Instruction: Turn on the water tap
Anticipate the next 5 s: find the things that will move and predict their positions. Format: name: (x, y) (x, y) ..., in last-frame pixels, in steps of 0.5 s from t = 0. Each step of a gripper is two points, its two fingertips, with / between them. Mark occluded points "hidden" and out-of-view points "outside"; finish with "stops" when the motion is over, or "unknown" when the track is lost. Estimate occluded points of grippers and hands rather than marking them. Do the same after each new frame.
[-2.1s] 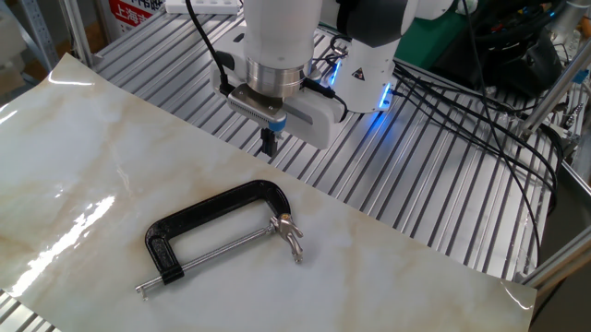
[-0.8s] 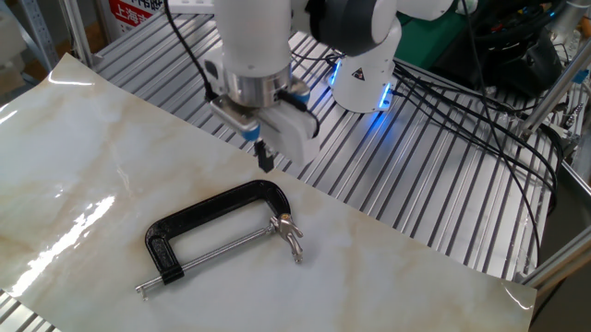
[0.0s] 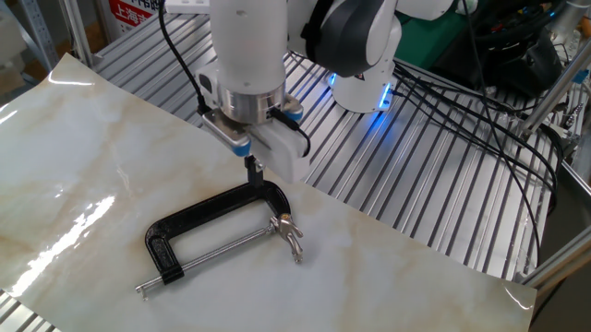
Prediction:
gripper: (256, 183)/(256, 183) (257, 183)/(257, 183) (257, 183)/(257, 183) (261, 198)/(261, 198) (264, 214)/(264, 214) (266, 232)/(267, 232) (269, 244)/(269, 244) (269, 243)/(269, 243) (270, 242)/(270, 242) (275, 240)/(275, 240) (281, 240)/(281, 240)

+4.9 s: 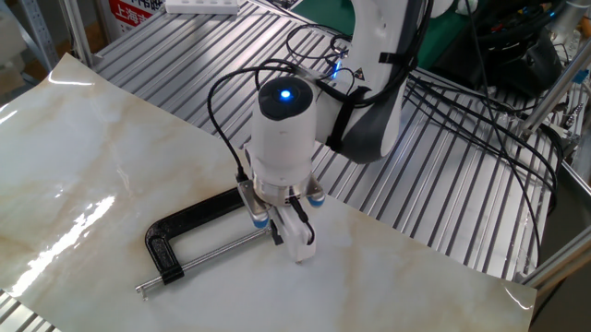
gripper: (279, 241)/(279, 241) (285, 239)/(285, 239) (290, 237)/(290, 237) (296, 232)/(296, 232) (299, 230)/(299, 230) (305, 223)/(305, 223) (308, 219)/(308, 219) (310, 218)/(310, 218) (324, 205)/(324, 205) (326, 182)/(326, 182) (319, 165)/(319, 165)

